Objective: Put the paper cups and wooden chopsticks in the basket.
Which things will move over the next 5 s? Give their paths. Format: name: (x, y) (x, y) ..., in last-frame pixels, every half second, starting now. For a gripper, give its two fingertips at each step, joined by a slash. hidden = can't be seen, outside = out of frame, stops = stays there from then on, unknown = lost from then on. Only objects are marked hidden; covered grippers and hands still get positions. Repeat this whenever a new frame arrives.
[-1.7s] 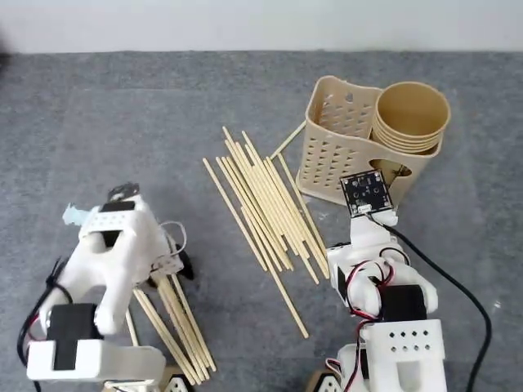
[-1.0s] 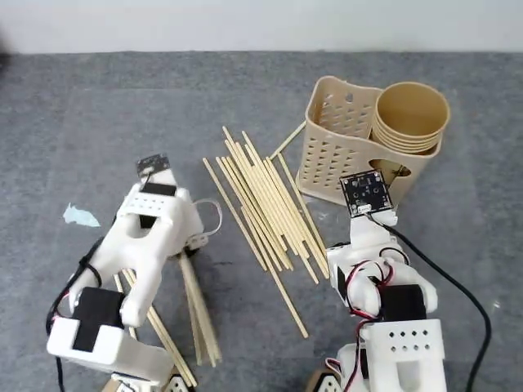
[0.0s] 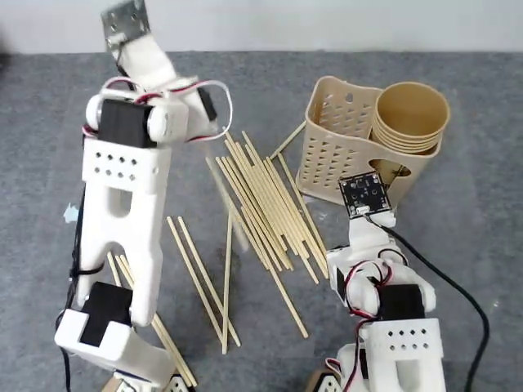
wooden chopstick: (214, 173) (263, 87) (302, 37) (316, 89) (329, 115) (332, 118) stops
left gripper: (196, 144)/(203, 140) (240, 56)/(247, 53) (282, 5)/(290, 3) (295, 14)/(321, 12) (255, 45)/(289, 39) (188, 117)/(222, 111) (116, 198)/(151, 193) (107, 258)/(148, 251) (114, 289)/(158, 282) (116, 289)/(151, 283) (117, 284)/(140, 279)
right gripper: (349, 256)/(359, 255) (349, 256)/(359, 255) (342, 259)/(352, 256) (339, 260)/(349, 257) stops

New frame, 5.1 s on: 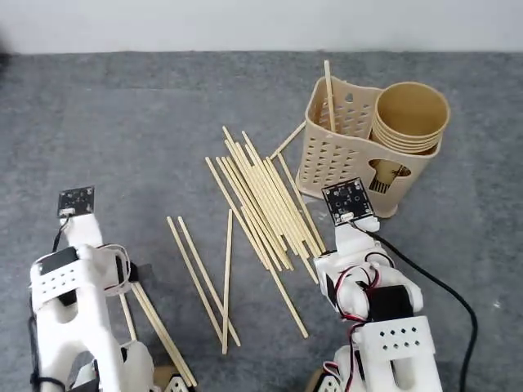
wooden chopstick: (129, 321) (129, 321) (147, 312) (176, 281) (213, 195) (270, 87) (305, 93) (334, 128) (350, 152) stops
wooden chopstick: (154, 322) (154, 322) (164, 317) stops
wooden chopstick: (159, 320) (159, 320) (169, 314) stops
left gripper: (117, 283)/(138, 278) (121, 279)/(142, 275) (142, 263)/(154, 261) (165, 232)/(174, 229) (195, 157)/(203, 154) (241, 31)/(248, 29) (261, 11)/(278, 8) (274, 20)/(302, 17) (233, 47)/(267, 39) (137, 165)/(169, 160) (112, 239)/(141, 234)

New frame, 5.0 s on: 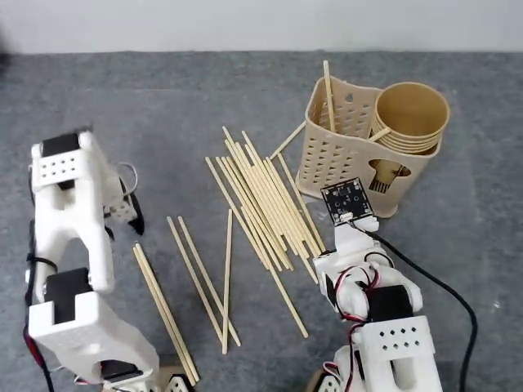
wooden chopstick: (197, 283) (197, 283) (197, 283) (197, 283) (195, 287) (192, 287) (188, 287) (190, 240) (241, 155) (286, 31) (319, 85)
wooden chopstick: (164, 316) (167, 316) (177, 314) (177, 314) (177, 314) (181, 313) (182, 305) (136, 298) stops
wooden chopstick: (168, 312) (172, 312) (195, 301) (195, 301) (195, 301) (189, 306) (179, 283) (143, 279) (135, 283) stops
left gripper: (112, 239)/(141, 234) (133, 263)/(150, 260) (133, 260)/(165, 253) (163, 262)/(200, 256) (159, 275)/(194, 269) (171, 271)/(187, 268) (167, 261)/(178, 259) (172, 205)/(181, 203) (219, 122)/(226, 119) (261, 2)/(270, 0) (298, 19)/(317, 16)

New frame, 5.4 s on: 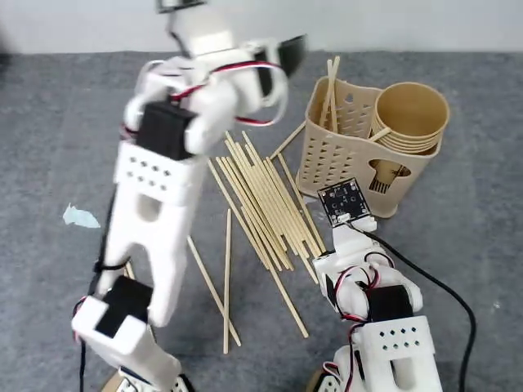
wooden chopstick: (133, 299) (133, 299) (133, 299) (133, 299) (132, 299) (127, 299) (126, 296) (129, 290) stops
wooden chopstick: (135, 283) (135, 283) (135, 283) (135, 283) (134, 283) (130, 282) (130, 275) (139, 248) (191, 148) (262, 77) (320, 61)
left gripper: (270, 42)/(306, 35) (161, 123)/(195, 116) (131, 207)/(163, 203) (117, 261)/(152, 256) (120, 272)/(152, 267) (120, 264)/(133, 262) (120, 256)/(132, 254) (130, 228)/(139, 225) (188, 150)/(196, 147) (251, 61)/(260, 58) (305, 21)/(317, 19)

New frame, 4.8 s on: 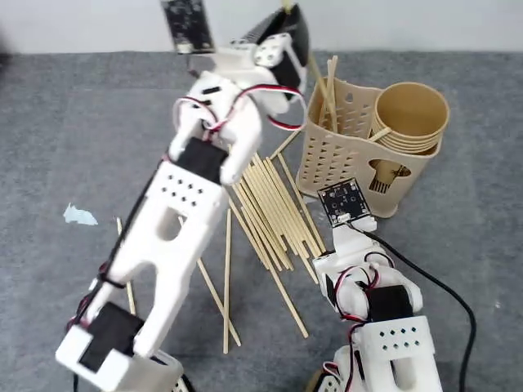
wooden chopstick: (308, 53) (323, 85) (320, 114) stops
wooden chopstick: (275, 272) (275, 272) (275, 272) (275, 272) (275, 272) (274, 272) (276, 268) (279, 257) (273, 243) (259, 227) (251, 217)
wooden chopstick: (248, 214) (248, 214) (248, 214) (248, 214) (248, 214) (248, 214) (247, 213) (240, 209) (235, 199) (237, 185) (234, 183)
wooden chopstick: (256, 213) (256, 213) (256, 213) (256, 213) (256, 213) (256, 213) (255, 212) (248, 207) (242, 198) (241, 185) (243, 165)
wooden chopstick: (261, 213) (261, 213) (261, 213) (261, 213) (261, 213) (261, 213) (260, 212) (255, 208) (252, 201) (262, 187) (272, 168)
wooden chopstick: (257, 195) (257, 195) (257, 195) (257, 195) (257, 195) (257, 195) (256, 195) (246, 192) (237, 189) stops
wooden chopstick: (253, 180) (253, 180) (253, 180) (253, 180) (253, 180) (253, 180) (253, 181) (248, 188) (246, 191) (251, 179) (253, 156)
wooden chopstick: (267, 199) (267, 199) (267, 199) (267, 199) (267, 199) (267, 199) (267, 199) (264, 203) (260, 207) (265, 200) (274, 181)
left gripper: (286, 7)/(296, 5) (295, 26)/(313, 23) (220, 74)/(243, 70) (138, 180)/(152, 176) (113, 242)/(125, 238) (125, 262)/(136, 258) (127, 268)/(139, 264) stops
right gripper: (337, 261)/(346, 259) (337, 261)/(346, 259) (337, 261)/(346, 259) (320, 257)/(331, 253) (278, 244)/(295, 234) (248, 226)/(277, 210) (242, 221)/(273, 204) (246, 214)/(268, 201) (249, 203)/(263, 195) (255, 187)/(267, 180) (263, 168)/(276, 161)

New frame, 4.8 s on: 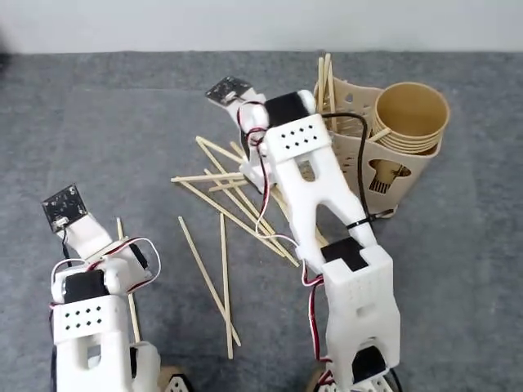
wooden chopstick: (237, 176) (229, 194) (223, 213) (225, 228) stops
wooden chopstick: (240, 176) (248, 150) (253, 122) (253, 82) (273, 33) (291, 76) (278, 186) (265, 189) (264, 192) (262, 197) (261, 203)
wooden chopstick: (271, 176) (273, 156) (275, 133) (278, 97) (292, 47) (316, 11) (326, 16) (319, 37) (306, 80) (295, 148) (283, 216)
wooden chopstick: (253, 168) (252, 137) (251, 103) (253, 61) (274, 21) (309, 0) (320, 5) (320, 22) (314, 61) (299, 123) (283, 185)
wooden chopstick: (271, 193) (277, 165) (282, 136) (289, 104) (301, 55) (323, 19) (332, 27) (332, 54) (330, 73) hidden hidden
right gripper: (260, 176)/(272, 169) (269, 156)/(281, 149) (276, 134)/(288, 126) (279, 100)/(292, 92) (282, 46)/(297, 38) (300, 6)/(317, 0) (315, 17)/(332, 12) (321, 48)/(342, 42) (321, 78)/(348, 69) (318, 101)/(345, 90) (315, 125)/(342, 111)

